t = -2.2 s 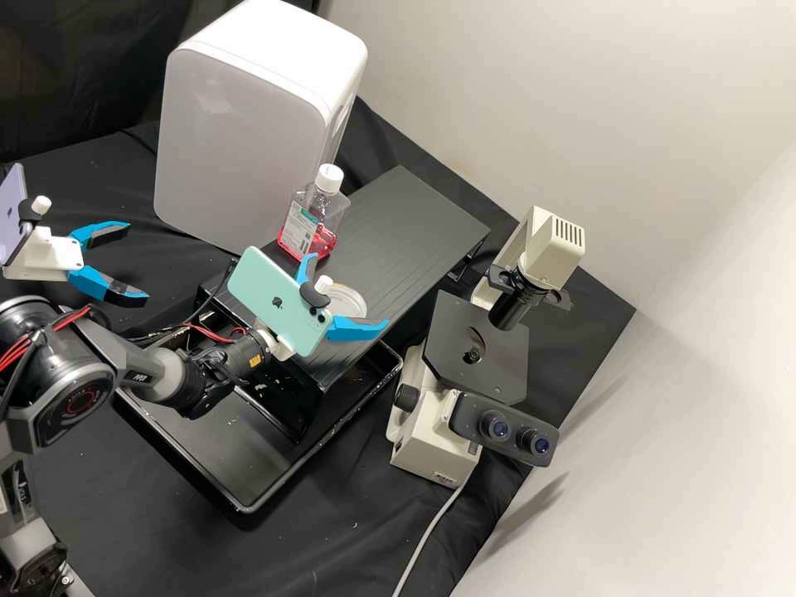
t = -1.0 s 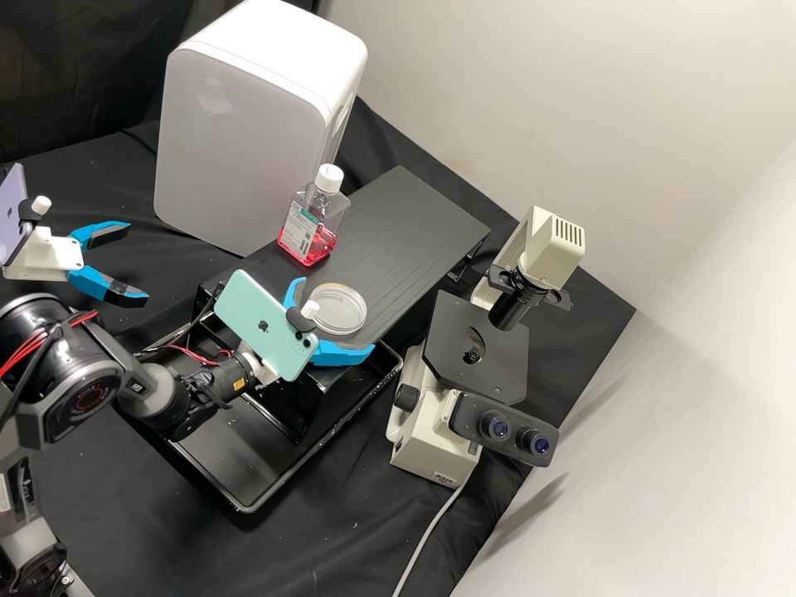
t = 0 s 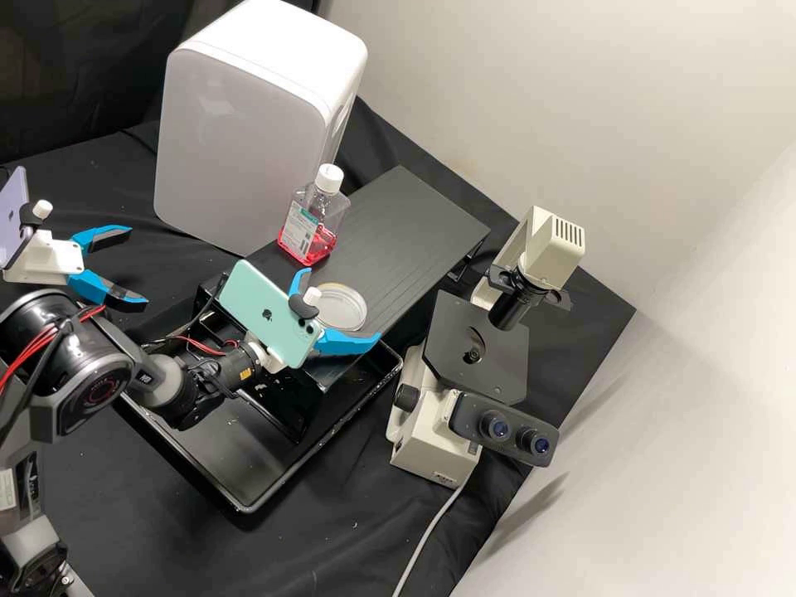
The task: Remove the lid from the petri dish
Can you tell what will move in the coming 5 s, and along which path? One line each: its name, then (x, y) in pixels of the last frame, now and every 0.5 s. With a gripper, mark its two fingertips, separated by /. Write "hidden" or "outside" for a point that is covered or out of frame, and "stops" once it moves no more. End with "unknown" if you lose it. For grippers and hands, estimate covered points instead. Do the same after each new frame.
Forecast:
robot's right gripper: (376, 340)/(312, 275) (378, 337)/(313, 272) (368, 320)/(324, 278) (367, 321)/(323, 279) (367, 322)/(324, 279) (375, 335)/(309, 271) (374, 335)/(309, 270) (374, 335)/(308, 271) (370, 333)/(304, 269) (361, 318)/(317, 276) (361, 318)/(317, 276)

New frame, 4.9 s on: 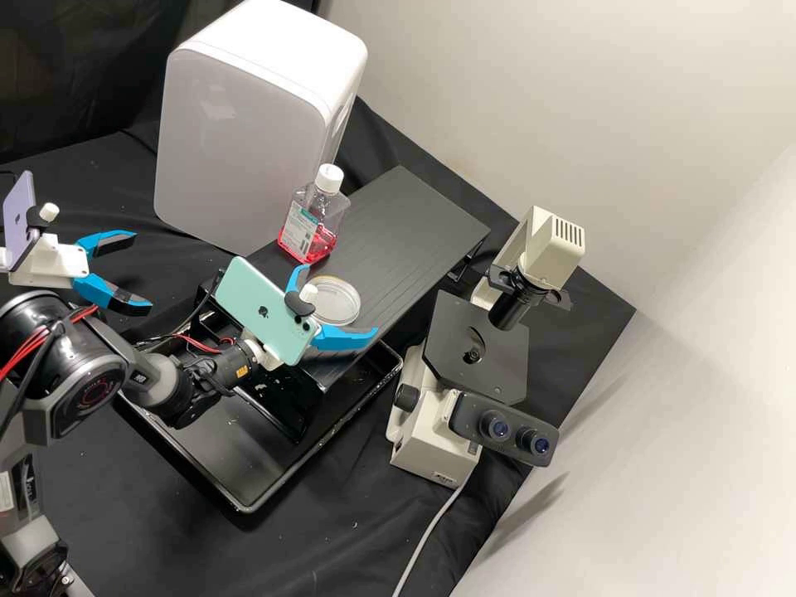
clear petri dish lid: (330, 301) (330, 301) (330, 301) (330, 301) (330, 301) (331, 301) (332, 302) (333, 303) (333, 302) (337, 295) (326, 283)
robot's right gripper: (374, 335)/(308, 271) (370, 332)/(304, 269) (369, 331)/(303, 268) (361, 318)/(317, 276) (361, 318)/(317, 276) (361, 318)/(317, 276) (365, 313)/(319, 269) (361, 305)/(315, 261) (317, 268)/(263, 232) (301, 265)/(247, 233) (295, 276)/(241, 244)

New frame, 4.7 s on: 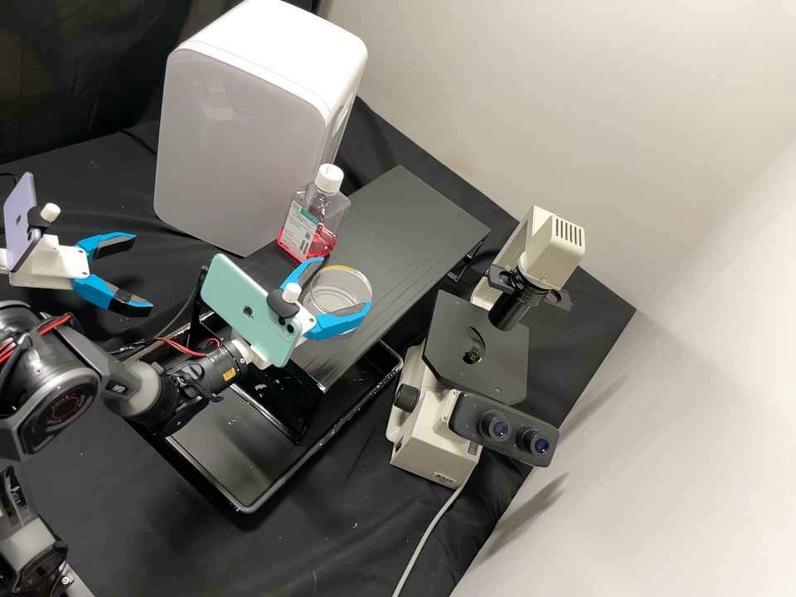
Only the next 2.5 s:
clear petri dish lid: (337, 294) (318, 275) (289, 257) (281, 260) (274, 264) (266, 269)
robot's right gripper: (366, 310)/(320, 265) (331, 281)/(280, 242) (303, 260)/(247, 226) (298, 274)/(245, 242) (295, 276)/(241, 244) (311, 289)/(259, 255)

